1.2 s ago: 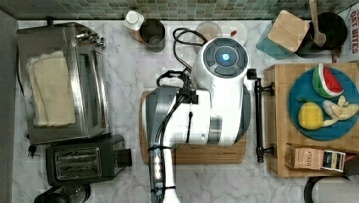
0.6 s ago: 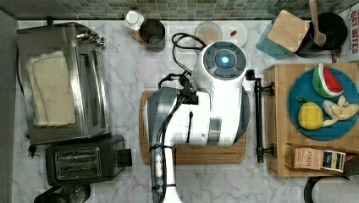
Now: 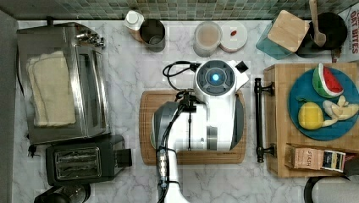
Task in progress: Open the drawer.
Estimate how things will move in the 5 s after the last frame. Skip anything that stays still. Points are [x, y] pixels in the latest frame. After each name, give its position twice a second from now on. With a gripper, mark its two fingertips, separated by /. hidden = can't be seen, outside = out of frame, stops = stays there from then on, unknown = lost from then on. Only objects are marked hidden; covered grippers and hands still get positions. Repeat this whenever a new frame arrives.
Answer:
wooden drawer with black handle: [307, 120] [307, 120] [307, 120] [307, 120] [307, 120] [307, 120] [307, 120] [307, 120] [307, 120] [302, 120] [283, 120]
gripper: [226, 102]/[199, 98] [236, 109]/[210, 108] [254, 112]/[228, 113] [275, 113]/[248, 111] [278, 113]/[251, 111] [278, 112]/[251, 109] [270, 116]/[245, 114] [267, 115]/[243, 114] [263, 122]/[240, 119] [260, 122]/[237, 118] [241, 117]/[219, 112]

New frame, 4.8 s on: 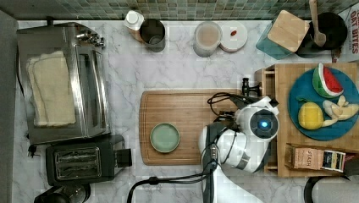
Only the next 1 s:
wooden drawer with black handle: [294, 120] [267, 120] [248, 121]
gripper: [250, 119]/[228, 114] [223, 117]/[202, 110] [204, 118]/[182, 113]

